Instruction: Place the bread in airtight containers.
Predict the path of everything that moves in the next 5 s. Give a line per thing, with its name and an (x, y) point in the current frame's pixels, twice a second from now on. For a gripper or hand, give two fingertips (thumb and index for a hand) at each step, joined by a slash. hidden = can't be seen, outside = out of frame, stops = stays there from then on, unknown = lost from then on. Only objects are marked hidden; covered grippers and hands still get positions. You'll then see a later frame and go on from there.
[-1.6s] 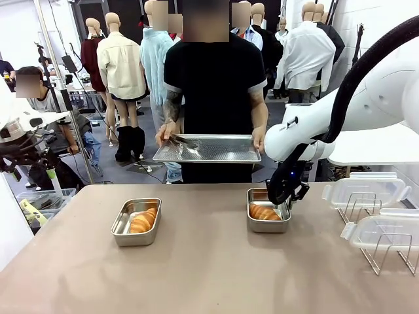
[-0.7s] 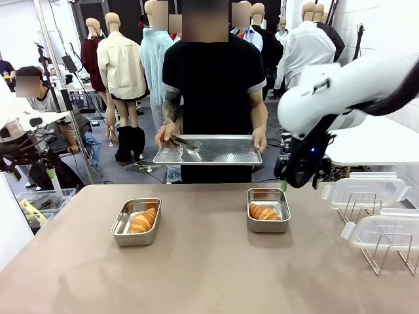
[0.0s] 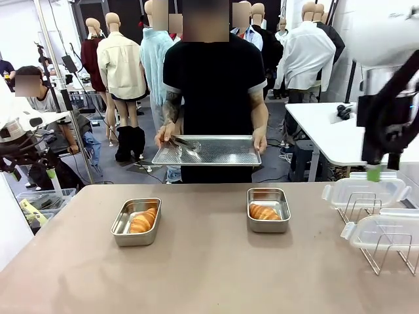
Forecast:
metal tray: (207, 150) (208, 150) (210, 149) (228, 144) (273, 133) (316, 123) (340, 123) (350, 128) (359, 134) (363, 137) (363, 137)
metal tongs: (183, 145) (184, 145) (185, 146) (205, 142) (255, 132) (307, 123) (336, 123) (350, 130) (364, 137) (369, 140) (369, 140)
hand on the left: (166, 140)/(160, 148) (166, 140)/(160, 149) (166, 140)/(160, 150) (186, 138)/(182, 147) (236, 131)/(237, 140) (295, 123)/(298, 131) (324, 125)/(328, 132) (332, 132)/(337, 139) (340, 139)/(347, 145) (276, 157)/(278, 165) (191, 178)/(186, 186)
hand on the right: (257, 147)/(261, 154) (257, 145)/(261, 152) (258, 144)/(261, 150) (266, 136)/(271, 142) (288, 120)/(296, 124) (304, 111)/(313, 113) (314, 110)/(323, 110) (320, 114)/(330, 111) (326, 117)/(336, 113) (308, 141)/(315, 140) (272, 176)/(276, 182)
robot's right gripper: (394, 172)/(375, 182) (406, 171)/(396, 182) outside (400, 163)/outside (394, 182)/outside (390, 180)/(415, 199) stops

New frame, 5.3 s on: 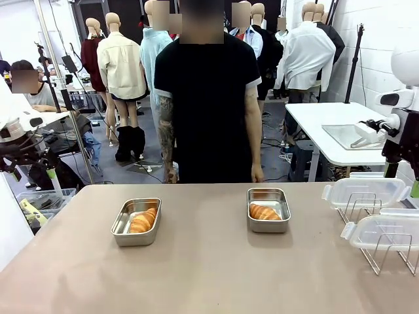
clear plastic lid: (390, 232) (390, 232) (390, 232) (390, 232) (390, 232) (391, 231) (392, 230) (393, 230) (393, 231) (393, 231) (392, 217)
hand on the left: (175, 179)/(172, 186) (170, 180)/(166, 187) (170, 180)/(166, 188) (181, 181)/(177, 188) (188, 181)/(185, 189) stops
robot's right gripper: (391, 180)/(416, 199) (391, 180)/(416, 199) (391, 181)/(416, 200) (392, 208)/(414, 231) (382, 208)/(394, 231) (383, 213)/(394, 236) (387, 219)/(393, 232) (388, 225)/(389, 228) (387, 227)/(388, 229) (387, 225)/(389, 227) (388, 214)/(389, 216)

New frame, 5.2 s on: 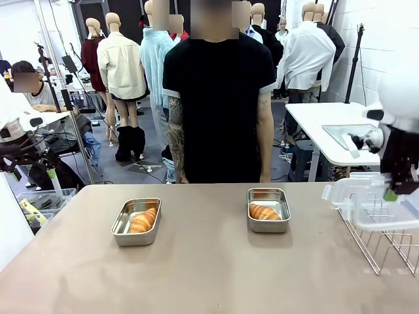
clear plastic lid: (392, 207) (356, 147) (304, 113) (287, 113) (288, 113) (289, 118) (284, 123) (254, 110) (215, 130) (203, 141) (187, 157)
hand on the left: (187, 181)/(184, 189) (189, 181)/(186, 189) (219, 153)/(221, 164) (250, 126)/(261, 146) (252, 123)/(272, 127) (253, 124)/(272, 130) (251, 125)/(269, 138) (232, 123)/(249, 141) (196, 127)/(214, 135) (186, 136)/(202, 145) (172, 152)/(181, 160)
hand on the right: (261, 181)/(264, 188) (261, 181)/(265, 188) (273, 154)/(267, 165) (279, 131)/(299, 149) (293, 123)/(308, 133) (293, 126)/(307, 137) (289, 126)/(304, 136) (270, 112)/(284, 116) (236, 134)/(237, 144) (227, 135)/(216, 146) (208, 151)/(204, 161)
robot's right gripper: (388, 200)/(390, 202) (354, 146)/(355, 147) (297, 109)/(298, 111) (279, 107)/(280, 109) (280, 109)/(280, 110) (285, 113)/(287, 118) (331, 119)/(343, 132) (365, 132)/(382, 147) (369, 133)/(387, 148) stops

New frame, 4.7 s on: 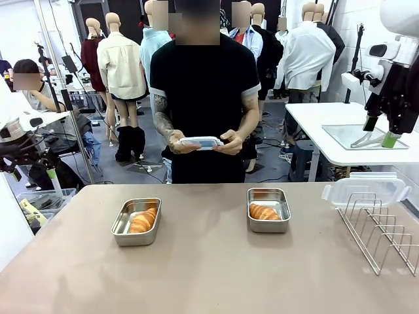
clear plastic lid: (200, 143) (179, 167) (157, 191) (136, 215) stops
hand on the left: (183, 138)/(200, 147) (164, 162)/(169, 169) (144, 185)/(138, 192) (124, 209)/(107, 215) (124, 210)/(108, 218) (130, 205)/(109, 216) (142, 193)/(115, 209) (143, 194)/(134, 203) (153, 185)/(141, 191) (168, 181)/(163, 188) (170, 181)/(165, 188)
hand on the right: (222, 136)/(213, 148) (198, 160)/(198, 170) (174, 185)/(183, 191) (151, 209)/(168, 213) (151, 211)/(165, 219) (147, 215)/(157, 226) (135, 221)/(141, 235) (135, 218)/(135, 236) (173, 192)/(174, 203) (261, 178)/(267, 184) (245, 181)/(250, 188)

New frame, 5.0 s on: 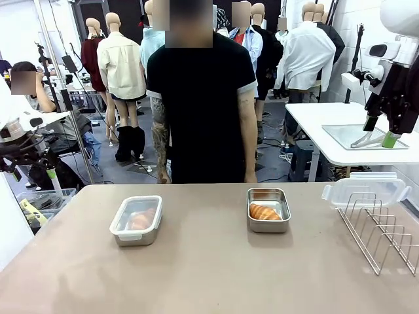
clear plastic lid: (367, 192) (367, 192) (367, 192) (367, 192) (367, 192) (367, 192) (366, 191) (364, 188) (363, 186) (363, 186) (362, 178)
hand on the left: (170, 181)/(165, 188) (173, 180)/(169, 188) (181, 180)/(177, 188) (187, 181)/(183, 188) stops
hand on the right: (245, 181)/(250, 188) (248, 181)/(253, 188) (252, 181)/(256, 188) (255, 181)/(260, 188) stops
robot's right gripper: (368, 133)/(386, 148) (368, 133)/(386, 148) (368, 139)/(383, 155) (363, 161)/(377, 176) (366, 171)/(379, 184) (360, 171)/(372, 184) (360, 173)/(371, 186) (361, 175)/(366, 181) (360, 176)/(362, 178) (360, 175)/(361, 177) (360, 169)/(362, 171)

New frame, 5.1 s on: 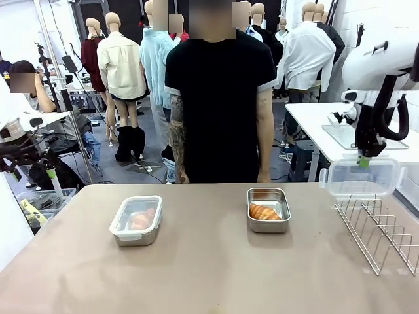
clear plastic lid: (362, 177) (345, 141) (323, 112) (306, 101) (305, 101) (304, 103) (303, 109) (286, 121) (257, 132) (232, 134) (226, 138)
hand on the left: (189, 181)/(185, 188) (200, 177)/(196, 185) (229, 152)/(231, 167) (263, 117)/(276, 137) (267, 115)/(282, 124) (270, 115)/(287, 116) (269, 120)/(285, 121) (256, 120)/(266, 122) (231, 123)/(228, 136) (210, 132)/(216, 141) (205, 137)/(214, 144)
hand on the right: (258, 181)/(263, 188) (264, 179)/(272, 184) (279, 149)/(291, 162) (298, 106)/(313, 128) (297, 109)/(312, 123) (296, 112)/(311, 120) (294, 119)/(309, 125) (280, 115)/(293, 125) (263, 123)/(276, 131) (248, 129)/(238, 138) (243, 133)/(228, 143)
robot's right gripper: (360, 164)/(362, 166) (354, 129)/(357, 132) (317, 93)/(319, 96) (305, 89)/(306, 93) (304, 89)/(305, 92) (304, 89)/(305, 92) (314, 91)/(320, 99) (349, 91)/(367, 108) (363, 110)/(382, 126) (367, 122)/(386, 136) (365, 119)/(385, 133)

